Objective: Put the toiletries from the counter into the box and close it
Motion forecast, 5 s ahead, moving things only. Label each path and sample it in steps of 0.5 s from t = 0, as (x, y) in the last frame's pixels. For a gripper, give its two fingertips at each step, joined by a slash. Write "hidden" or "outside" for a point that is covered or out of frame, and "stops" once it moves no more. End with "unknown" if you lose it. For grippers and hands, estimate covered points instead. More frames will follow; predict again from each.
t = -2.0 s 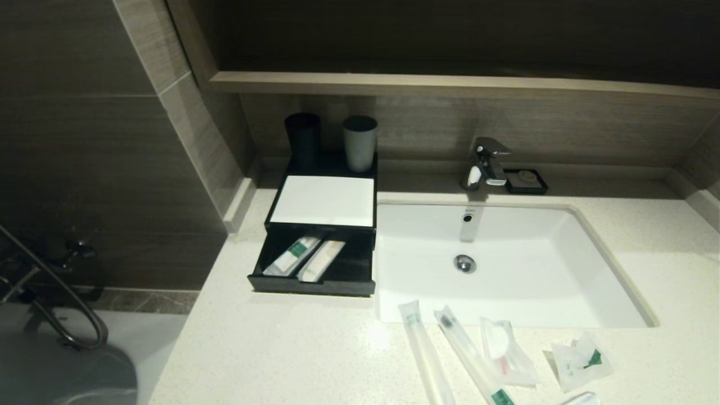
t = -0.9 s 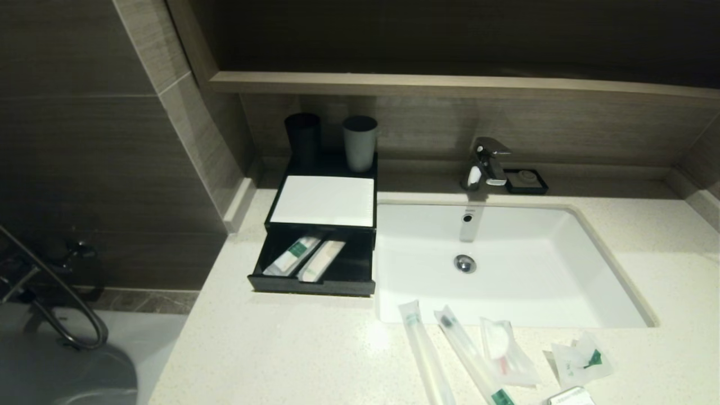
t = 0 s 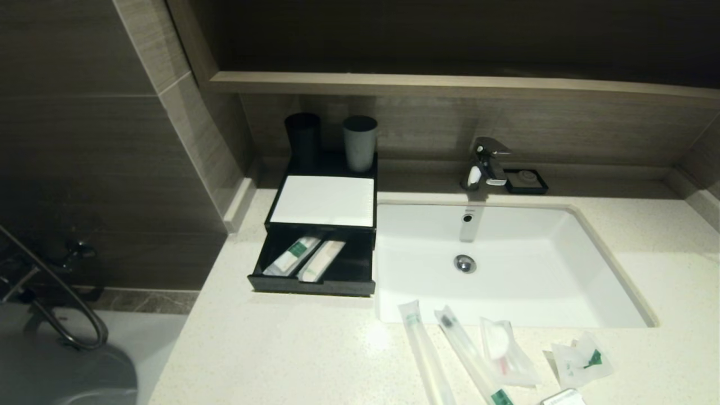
wrapped toothbrush with green label: (477, 364) (489, 363) (492, 341) (493, 315) (467, 274) (430, 241) (408, 233) (395, 244) (379, 245) (366, 247) (359, 252)
small sachet with cotton pads: (506, 352) (513, 325) (503, 318) (493, 314) (493, 314) hidden (493, 314) stops
robot's right gripper: outside outside outside (527, 392)/(529, 390) (498, 338)/(500, 337) (443, 289)/(445, 288) (423, 278)/(425, 278) (419, 280)/(422, 280) (395, 279)/(397, 279) (382, 278)/(384, 278) (375, 282)/(377, 281)

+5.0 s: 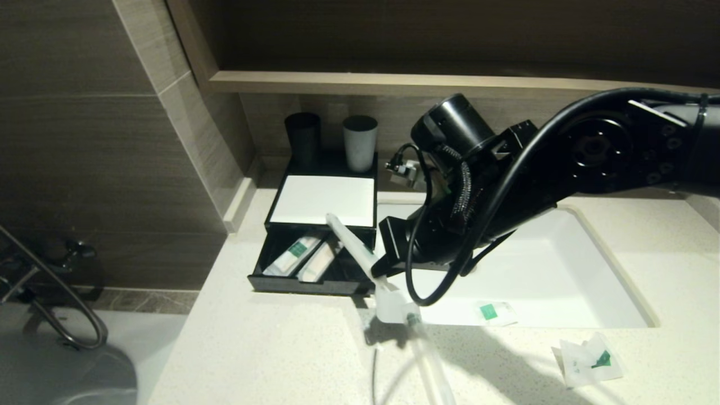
wrapped toothbrush with green label: (359, 252) (359, 263) (352, 264) (345, 265) (339, 261) (337, 258) (336, 256) (339, 255) (342, 255) (345, 254) (348, 254)
robot's right gripper: (375, 282)/(377, 281) (379, 293)/(381, 292) (370, 293)/(372, 293) (363, 296)/(365, 295) (356, 291)/(358, 291) (348, 283)/(350, 283) (346, 277)/(347, 277) (347, 272)/(349, 272) (346, 266)/(348, 266) (347, 264)/(349, 263) (350, 260)/(351, 260)

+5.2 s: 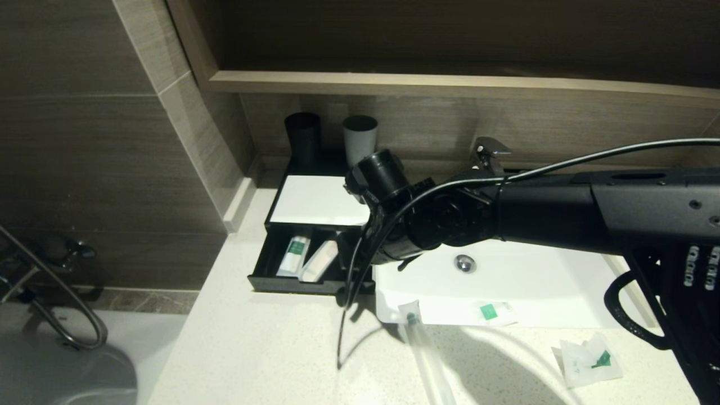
robot's right gripper: (353, 261)/(355, 261) (352, 265)/(354, 265) (338, 269)/(367, 262) (333, 254)/(380, 246) (345, 242)/(400, 236) (405, 258)/(438, 252) (464, 303)/(466, 302) (471, 334)/(473, 332) (457, 362)/(458, 360) (449, 368)/(450, 366) (441, 372)/(443, 370)

